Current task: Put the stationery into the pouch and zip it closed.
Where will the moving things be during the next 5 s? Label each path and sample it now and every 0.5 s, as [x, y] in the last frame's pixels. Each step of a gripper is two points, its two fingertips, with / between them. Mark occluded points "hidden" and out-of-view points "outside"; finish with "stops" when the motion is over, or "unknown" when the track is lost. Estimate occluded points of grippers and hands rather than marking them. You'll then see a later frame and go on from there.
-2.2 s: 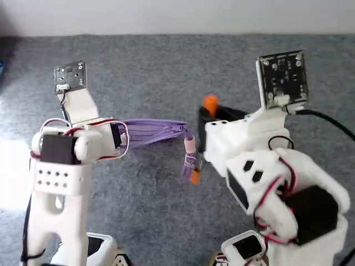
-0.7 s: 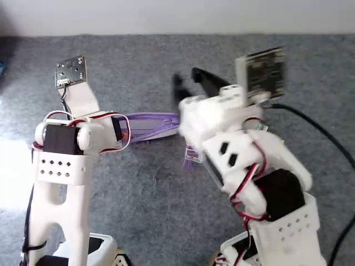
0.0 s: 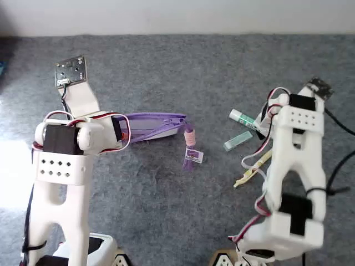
yellow pen: [259, 163] [259, 163] [256, 162] [253, 160] [238, 150] [178, 114] [142, 97] [144, 121] [144, 134] stops
right gripper: [260, 136]/[276, 145] [262, 141]/[280, 154] [260, 137]/[276, 147] [257, 134]/[271, 140] [241, 122]/[254, 125] [174, 86]/[189, 83] [130, 83]/[143, 74] [146, 113]/[155, 105] [201, 118]/[209, 115] [225, 128]/[241, 126] [235, 133]/[255, 135]

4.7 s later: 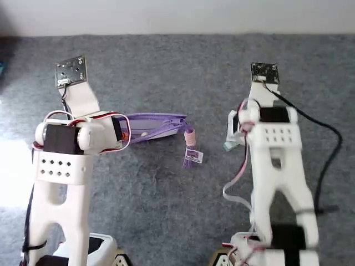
pale green eraser: [238, 141] [238, 141] [238, 138] [236, 146] [244, 133] [233, 136] [184, 111] [143, 110] [141, 123] [140, 133] [136, 135]
right gripper: [236, 133]/[256, 131] [235, 133]/[254, 139] [235, 132]/[252, 142] [233, 136]/[246, 143] [240, 123]/[253, 127] [229, 122]/[243, 124] [168, 105]/[186, 97] [130, 104]/[146, 94] [136, 119]/[150, 108] [168, 125]/[184, 116] [220, 125]/[237, 121]

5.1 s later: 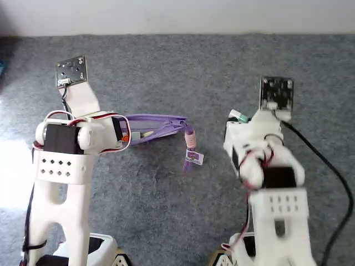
purple mesh zipper pouch: [148, 129] [148, 129] [148, 129] [148, 129] [148, 129] [148, 129] [148, 130] [148, 131] [148, 131] [148, 131] [149, 136]
green and white glue stick: [248, 122] [248, 122] [248, 122] hidden [237, 137] [237, 152] [213, 156] [164, 121] [143, 103] [145, 120] [156, 139]
right gripper: [227, 125]/[244, 122] [237, 121]/[257, 116] [232, 119]/[253, 111] [226, 129]/[245, 119] [227, 138]/[242, 128] [226, 148]/[241, 140] [202, 148]/[218, 141] [151, 118]/[171, 109] [130, 99]/[150, 91] [135, 115]/[153, 107] [151, 131]/[170, 120]

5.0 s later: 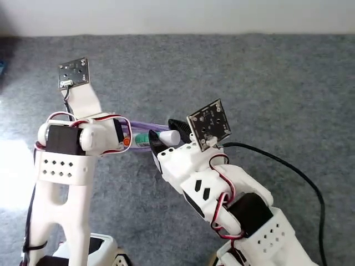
purple mesh zipper pouch: [149, 136] [148, 135] [148, 133] [148, 132] [148, 132] [148, 132] [146, 138] [142, 142] [121, 131] [106, 125] [104, 126]
yellow pen: hidden hidden hidden hidden [148, 136] [148, 136] [147, 140] [148, 145] hidden hidden hidden
green and white glue stick: [156, 139] [159, 130] [162, 134] [175, 185] [204, 245] stops
left gripper: [123, 134]/[121, 129] [122, 133]/[121, 129] [122, 133]/[121, 129] [121, 133]/[120, 129] [121, 133]/[120, 129] [121, 133]/[120, 129] [120, 132]/[119, 128] [116, 131]/[115, 127] [95, 128]/[93, 124] [80, 127]/[78, 123] [78, 127]/[76, 124]
right gripper: [151, 131]/[170, 120] [147, 116]/[155, 113] [136, 96]/[150, 92] [150, 109]/[170, 103] [190, 141]/[206, 135] [209, 180]/[226, 174] [201, 212]/[218, 204] [199, 226]/[215, 216] [197, 225]/[213, 216] [194, 227]/[211, 218] [193, 231]/[210, 223]

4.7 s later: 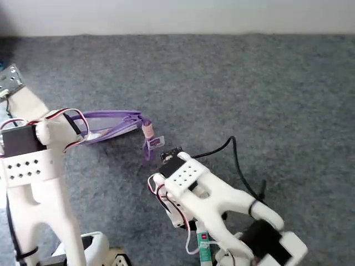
purple mesh zipper pouch: [104, 126] [104, 126] [104, 126] [110, 124] [116, 120] [116, 118] stops
green and white glue stick: [204, 245] [204, 245] [204, 245] [201, 224] [185, 174] [132, 103] [118, 102] hidden hidden hidden hidden
left gripper: [78, 127]/[76, 124] [78, 127]/[76, 124] [78, 127]/[76, 124] [85, 126]/[83, 122] [91, 119]/[89, 115] [92, 115]/[90, 111] stops
right gripper: [192, 229]/[210, 220] [194, 233]/[210, 225] [195, 236]/[209, 229] [192, 212]/[207, 206] [178, 160]/[193, 153] [126, 86]/[147, 78] [110, 88]/[130, 79] [135, 109]/[153, 99] [168, 129]/[185, 119] [151, 130]/[172, 117] [150, 117]/[169, 108]

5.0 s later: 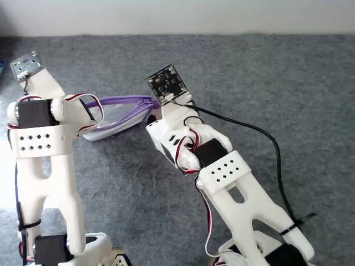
purple mesh zipper pouch: [115, 116] [115, 116] [115, 116] [115, 117] [115, 117] [116, 118] [147, 110] [181, 116] [183, 107] [183, 98] [195, 101]
left gripper: [92, 114]/[90, 110] [92, 114]/[90, 110] [92, 114]/[90, 110] [92, 114]/[90, 110] [92, 114]/[89, 110] [92, 114]/[90, 110] [148, 101]/[146, 97] [191, 108]/[190, 103] [186, 109]/[184, 105] [178, 114]/[169, 106] [187, 126]/[166, 113]
right gripper: [150, 117]/[169, 108] [150, 118]/[167, 109] [150, 118]/[166, 110] [149, 119]/[161, 111] [146, 119]/[156, 113] [153, 127]/[163, 121] [169, 148]/[182, 143] [180, 157]/[197, 153] [189, 150]/[207, 147] [194, 142]/[210, 139] [198, 138]/[211, 134]

